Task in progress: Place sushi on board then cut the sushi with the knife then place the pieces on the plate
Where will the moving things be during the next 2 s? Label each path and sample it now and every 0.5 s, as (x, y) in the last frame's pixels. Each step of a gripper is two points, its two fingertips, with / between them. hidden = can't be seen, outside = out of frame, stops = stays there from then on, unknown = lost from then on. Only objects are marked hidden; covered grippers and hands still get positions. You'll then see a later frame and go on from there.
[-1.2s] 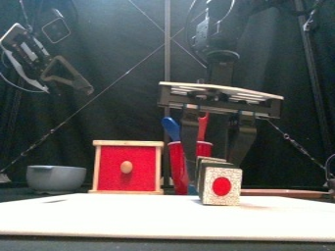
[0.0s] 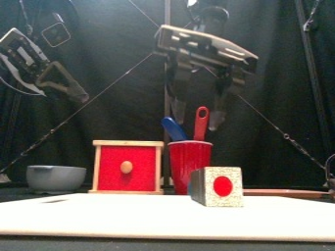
right gripper: (180, 124)/(213, 130) (170, 60)/(187, 72) (178, 79)/(182, 90) (188, 102)/(188, 110) (198, 124)/(195, 129)

